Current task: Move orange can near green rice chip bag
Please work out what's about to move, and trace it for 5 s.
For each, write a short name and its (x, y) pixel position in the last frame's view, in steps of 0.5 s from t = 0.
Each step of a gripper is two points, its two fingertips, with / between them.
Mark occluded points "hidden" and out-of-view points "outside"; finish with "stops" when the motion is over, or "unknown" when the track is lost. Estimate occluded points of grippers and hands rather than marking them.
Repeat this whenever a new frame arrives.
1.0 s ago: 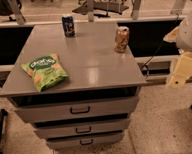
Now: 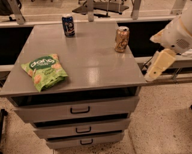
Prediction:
orange can: (122, 39) (122, 39) (122, 39) (122, 39) (122, 39) (122, 39) (122, 39) (119, 39) (117, 38) (102, 43) (86, 47)
robot gripper: (148, 79)/(151, 39) (139, 69)/(144, 34) (130, 59)/(138, 29) (129, 56)/(140, 29) (124, 54)/(137, 29) (118, 52)/(133, 30) (110, 48)/(124, 32) (109, 45)/(115, 35) (109, 43)/(112, 35) (93, 48)/(97, 40) (78, 54)/(82, 44)

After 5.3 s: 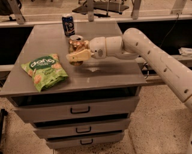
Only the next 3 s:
orange can: (76, 50) (70, 54) (64, 58) (63, 58) stops
green rice chip bag: (45, 72) (43, 72) (41, 73) stops
robot gripper: (67, 57)/(72, 47) (61, 62)/(66, 50) (56, 66)/(61, 54) (62, 66)/(67, 48) (69, 66)/(73, 43) (78, 62)/(82, 35) (91, 48)/(98, 21)

